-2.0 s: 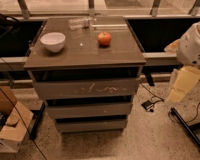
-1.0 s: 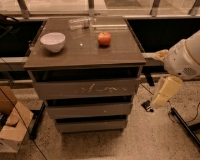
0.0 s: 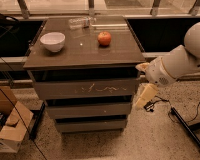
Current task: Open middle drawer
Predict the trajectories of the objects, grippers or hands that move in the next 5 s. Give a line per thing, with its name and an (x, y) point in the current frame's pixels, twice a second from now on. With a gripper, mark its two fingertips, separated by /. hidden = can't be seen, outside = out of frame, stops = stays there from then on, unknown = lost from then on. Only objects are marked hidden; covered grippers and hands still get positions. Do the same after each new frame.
grey wooden drawer: (89, 108) (89, 108) (89, 108) (89, 108) (89, 108) (89, 108) (89, 108) (89, 108) (89, 108) (89, 110) (89, 113)
robot gripper: (136, 67)/(137, 108) (124, 79)/(122, 117) (118, 90)/(114, 123) (113, 98)/(108, 126) (111, 103)/(105, 129) (110, 103)/(102, 127) (111, 102)/(101, 124) (111, 100)/(101, 120) (110, 99)/(100, 116) (107, 103)/(101, 113) (103, 109)/(101, 114)

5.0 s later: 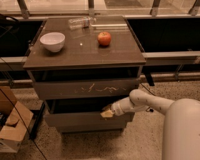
grey wooden drawer: (89, 113) (89, 114) (89, 114) (89, 114) (89, 114) (89, 114) (89, 116) (89, 118) (89, 119) stops
robot gripper: (103, 109)/(101, 114) (102, 112)/(101, 117) (102, 112)/(101, 117) (105, 110)/(101, 120) (110, 105)/(102, 125) (109, 109)/(102, 124) (107, 115)/(104, 123) (107, 117)/(104, 128) (109, 115)/(104, 132) (111, 112)/(104, 137) (111, 111)/(104, 138)

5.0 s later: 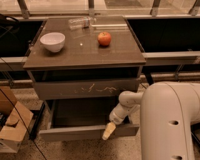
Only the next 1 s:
robot gripper: (111, 111)/(104, 138) (112, 116)/(106, 144) (112, 119)/(107, 146)

